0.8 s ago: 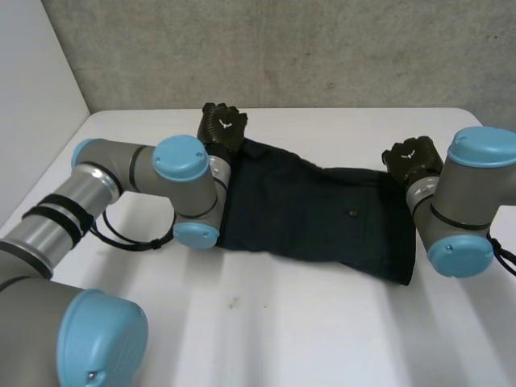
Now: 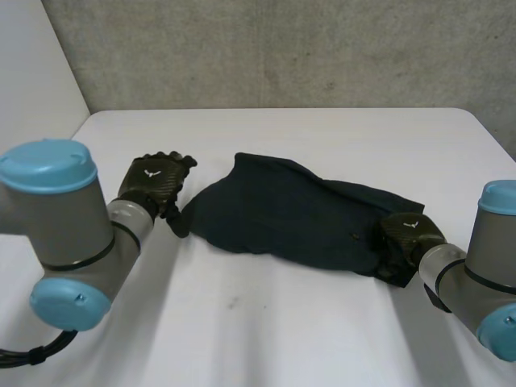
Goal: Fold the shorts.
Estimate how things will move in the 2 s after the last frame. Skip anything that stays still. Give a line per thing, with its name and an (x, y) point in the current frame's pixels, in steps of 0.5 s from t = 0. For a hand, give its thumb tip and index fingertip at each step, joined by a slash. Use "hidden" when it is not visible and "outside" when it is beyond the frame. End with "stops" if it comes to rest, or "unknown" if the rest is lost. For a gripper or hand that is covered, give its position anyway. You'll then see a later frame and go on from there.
dark shorts: (302, 219) (323, 214) (291, 223) stops
left robot hand: (184, 235)/(194, 163) (169, 220)/(177, 140) (200, 173)/(210, 90) (221, 168)/(231, 86) (237, 164)/(247, 83)
right robot hand: (384, 273)/(377, 246) (360, 185)/(353, 163) (297, 210)/(260, 143) (334, 173)/(312, 100) (364, 143)/(354, 65)

